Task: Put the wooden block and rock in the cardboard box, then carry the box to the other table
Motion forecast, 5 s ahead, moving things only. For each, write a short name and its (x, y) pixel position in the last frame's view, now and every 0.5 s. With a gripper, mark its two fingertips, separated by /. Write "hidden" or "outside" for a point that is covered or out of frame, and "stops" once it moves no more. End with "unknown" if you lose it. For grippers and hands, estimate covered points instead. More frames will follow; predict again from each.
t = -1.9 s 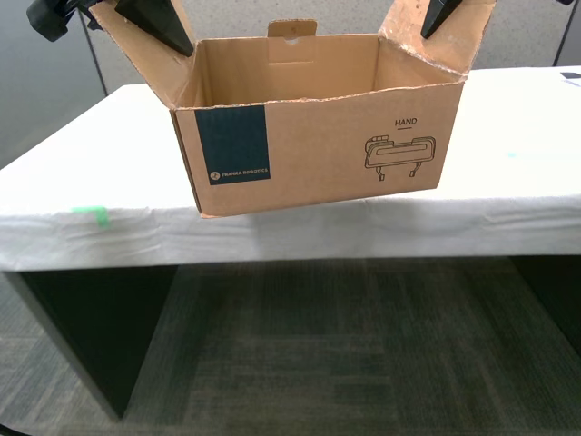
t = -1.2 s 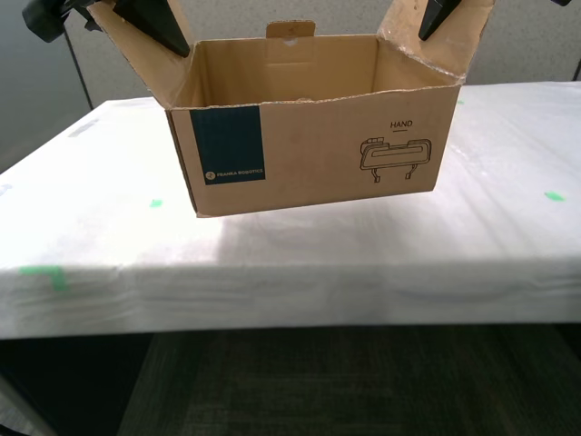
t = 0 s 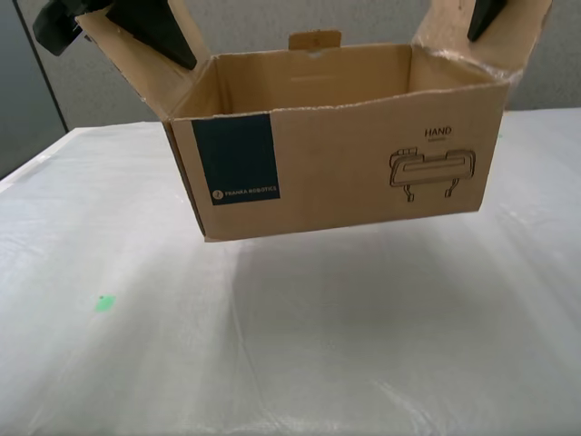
open cardboard box: (332, 129) (357, 126) (382, 123) (398, 123) (377, 140) (374, 153) (372, 157) (370, 157) (368, 164) stops
brown rock: hidden hidden hidden (379, 130) (359, 147) hidden (352, 163) (351, 163) (346, 168) stops
left gripper: (187, 70)/(193, 67) (222, 73)/(228, 71) (257, 77)/(262, 74) (283, 83)/(288, 81) (272, 102)/(277, 100) (272, 115)/(277, 113) (270, 122)/(275, 120) (268, 123)/(273, 122) (253, 125)/(271, 121) (238, 127)/(277, 118) (225, 92)/(277, 79)
right gripper: (471, 40)/(477, 43) (485, 48)/(490, 51) (498, 57)/(504, 59) (502, 69)/(508, 72) (466, 100)/(471, 102) (458, 115)/(463, 117) (456, 116)/(460, 118) (453, 115)/(458, 117) (452, 115)/(480, 119) (448, 115)/(496, 122) (450, 91)/(506, 100)

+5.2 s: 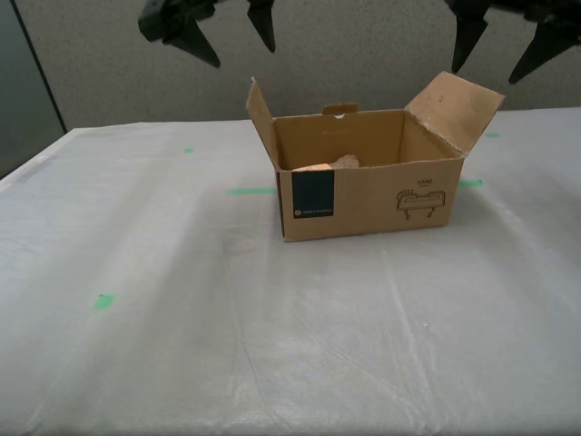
left gripper: (219, 66)/(273, 52) outside outside outside (92, 8)/(145, 0) stops

